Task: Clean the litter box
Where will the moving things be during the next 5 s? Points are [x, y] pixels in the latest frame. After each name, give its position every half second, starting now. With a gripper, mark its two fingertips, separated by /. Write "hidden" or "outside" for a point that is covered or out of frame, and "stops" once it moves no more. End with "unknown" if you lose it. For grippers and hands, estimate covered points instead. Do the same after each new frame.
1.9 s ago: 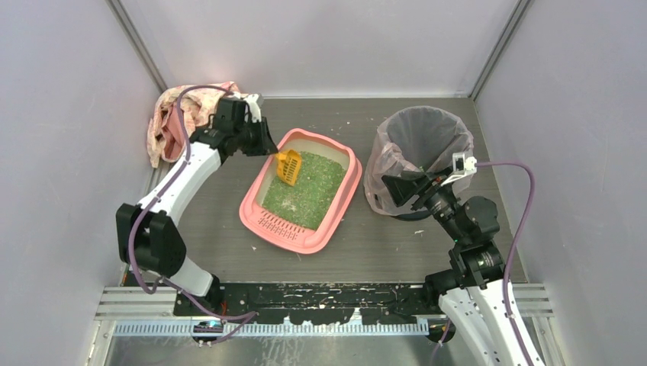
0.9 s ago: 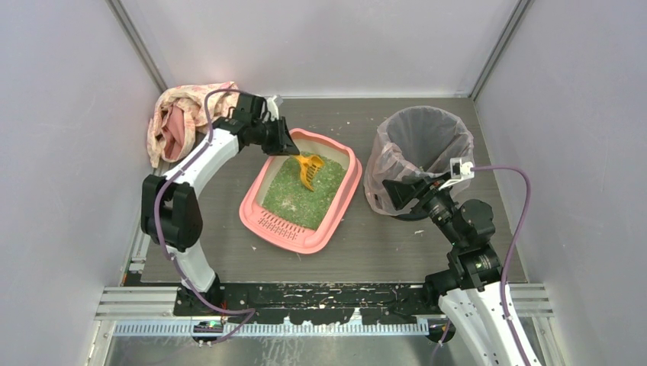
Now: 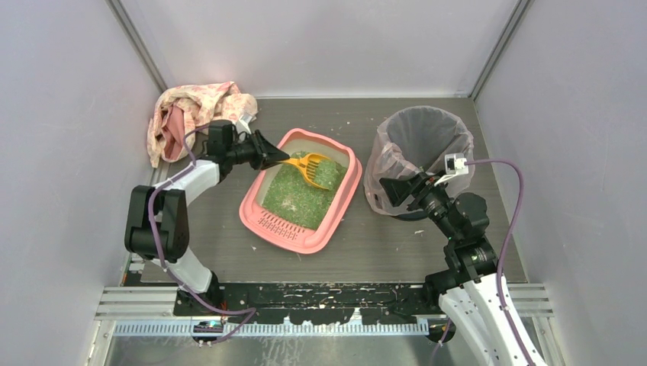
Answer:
yellow slotted litter scoop: [309, 168] [304, 160] [299, 175] [297, 174] [292, 171] [298, 169] [300, 171] [296, 166] [290, 140] [336, 127] [385, 116]
small green clump: hidden hidden hidden hidden [307, 178] [308, 179] [307, 182] [303, 177] [300, 152] [347, 143] [396, 134]
robot's left gripper: [286, 159]/[288, 157] [279, 155]/[281, 153] [269, 166]/[270, 163] [264, 176]/[264, 173] [264, 179]/[264, 176] [268, 178]/[267, 175] [260, 172]/[260, 170] [261, 176]/[260, 173] [255, 144]/[254, 141] [277, 111]/[277, 108] [343, 89]/[345, 86]
robot's right gripper: [381, 178]/[399, 176] [381, 178]/[398, 176] [381, 177]/[399, 175] [379, 177]/[396, 176] [379, 178]/[396, 176] [379, 178]/[396, 177] [379, 179]/[396, 177] [380, 180]/[397, 178] [383, 184]/[400, 181] [392, 185]/[409, 180] [421, 191]/[441, 186]

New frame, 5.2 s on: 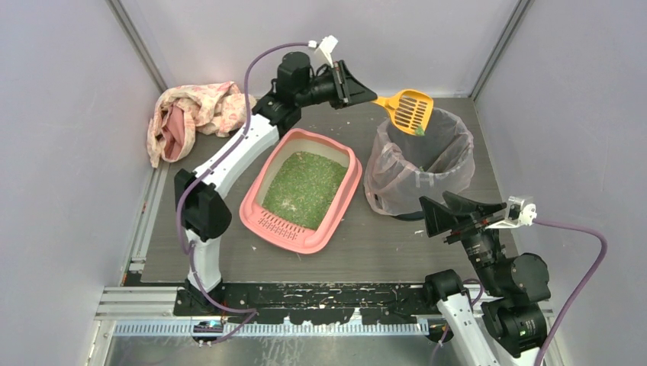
yellow slotted litter scoop: [407, 110] [407, 128] [358, 67] [292, 119] [291, 172] [295, 201] [292, 202] [288, 200] [307, 213] [313, 217] [308, 205]
robot's left gripper: [372, 96]/[375, 94] [381, 116]/[383, 119] [323, 68]/[325, 69] [264, 121]/[268, 123] [274, 159]/[277, 161] [280, 184]/[283, 185] [275, 179]/[278, 180] [280, 179]/[283, 179] [295, 200]/[298, 200] [299, 202]/[302, 201] [288, 185]/[291, 184]
robot's right gripper: [423, 193]/[444, 189] [426, 195]/[449, 192] [423, 196]/[445, 193] [404, 190]/[424, 188] [396, 187]/[416, 184] stops

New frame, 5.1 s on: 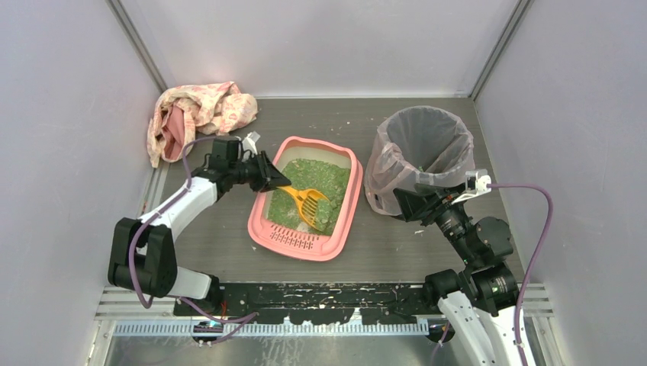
yellow slotted litter scoop: [307, 203] [301, 176] [297, 170] [295, 169] [293, 174] [295, 181] [316, 191] [315, 200] [311, 199] [318, 200] [322, 196]
robot's left gripper: [287, 184]/[289, 182] [273, 161]/[274, 159] [267, 160]/[269, 158] [275, 151]/[279, 151] [278, 145]/[281, 145] [274, 157]/[278, 157] [300, 173]/[304, 171] [298, 182]/[301, 181] [289, 174]/[293, 174] [306, 181]/[309, 180] [308, 183]/[311, 181]
robot's right gripper: [395, 187]/[415, 183] [395, 187]/[414, 183] [393, 186]/[412, 182] [386, 181]/[403, 178] [392, 133]/[414, 132] [402, 106]/[425, 116] [408, 107]/[431, 117] [408, 108]/[432, 118] [405, 109]/[427, 119] stops

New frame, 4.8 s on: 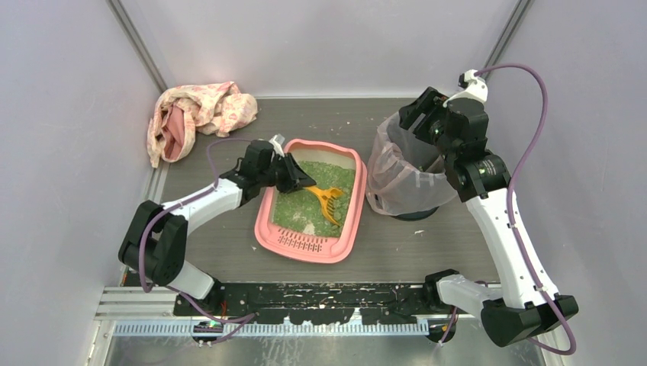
yellow slotted litter scoop: [326, 200] [317, 190] [312, 181] [302, 181] [302, 173] [300, 171] [298, 173] [309, 183] [314, 168] [329, 132] [386, 108]
small green clump: hidden hidden [326, 184] [318, 181] [316, 172] [313, 171] [308, 173] [318, 183] [322, 170] [336, 134] [392, 113]
robot's left gripper: [312, 185]/[315, 183] [296, 173]/[299, 171] [281, 161]/[283, 159] [269, 168]/[270, 165] [268, 166]/[269, 163] [267, 165]/[267, 162] [265, 167]/[265, 164] [274, 172]/[274, 169] [281, 167]/[281, 164] [293, 121]/[293, 117] [359, 84]/[360, 81]
robot's right gripper: [403, 110]/[425, 120] [400, 111]/[422, 121] [399, 113]/[421, 123] [396, 115]/[417, 126] [396, 118]/[417, 129] [396, 118]/[416, 129] [395, 119]/[415, 130] [395, 120]/[415, 131] [395, 120]/[414, 131] [402, 106]/[421, 118] [434, 94]/[453, 107]

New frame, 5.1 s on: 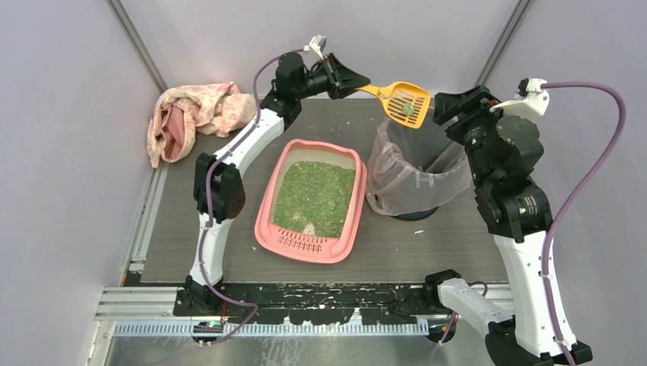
yellow slotted litter scoop: [401, 102] [411, 113] [387, 85] [318, 138] [298, 191] [309, 196] [323, 193] [326, 189] [319, 188] [308, 183] [291, 182]
robot's left gripper: [369, 84]/[370, 81] [395, 93]/[397, 95] [342, 50]/[343, 49] [288, 122]/[290, 121] [279, 171]/[282, 170] [291, 182]/[295, 180] [309, 178]/[312, 175] [305, 167]/[306, 165] [292, 170]/[294, 168] [278, 166]/[279, 164] [260, 166]/[260, 163]
robot's right gripper: [440, 94]/[460, 107] [443, 99]/[466, 111] [433, 104]/[456, 114] [416, 111]/[438, 120] [407, 115]/[428, 124] [406, 117]/[427, 127] [406, 122]/[427, 132] [405, 123]/[425, 133] [402, 124]/[422, 134] [399, 125]/[420, 134] [397, 126]/[417, 136]

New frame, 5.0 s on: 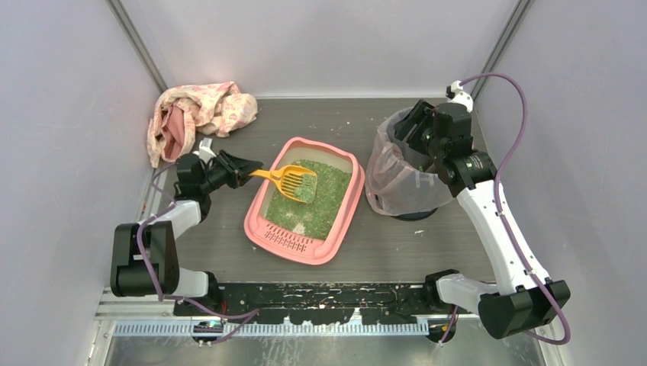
yellow slotted litter scoop: [290, 182] [297, 180] [302, 180] [304, 179] [304, 172] [304, 170] [304, 172] [305, 136] [352, 117] [402, 113] [411, 123]
small green clump: [300, 191] [305, 189] [309, 190] [311, 189] [311, 184] [311, 182] [311, 185] [310, 150] [356, 133] [405, 131] [414, 143]
robot's left gripper: [260, 166]/[261, 163] [270, 162]/[270, 159] [273, 166]/[273, 163] [274, 165]/[274, 162] [272, 155]/[272, 151] [274, 157]/[274, 154] [275, 157]/[274, 154] [273, 117]/[273, 114] [321, 92]/[321, 88] [382, 81]/[384, 78] [398, 84]/[399, 84]
robot's right gripper: [397, 125]/[417, 135] [398, 124]/[418, 134] [400, 127]/[419, 137] [400, 127]/[419, 137] [400, 128]/[419, 138] [399, 128]/[419, 138] [401, 128]/[420, 138] [404, 125]/[423, 136] [416, 108]/[435, 120] [436, 109]/[455, 121] [444, 111]/[465, 123]

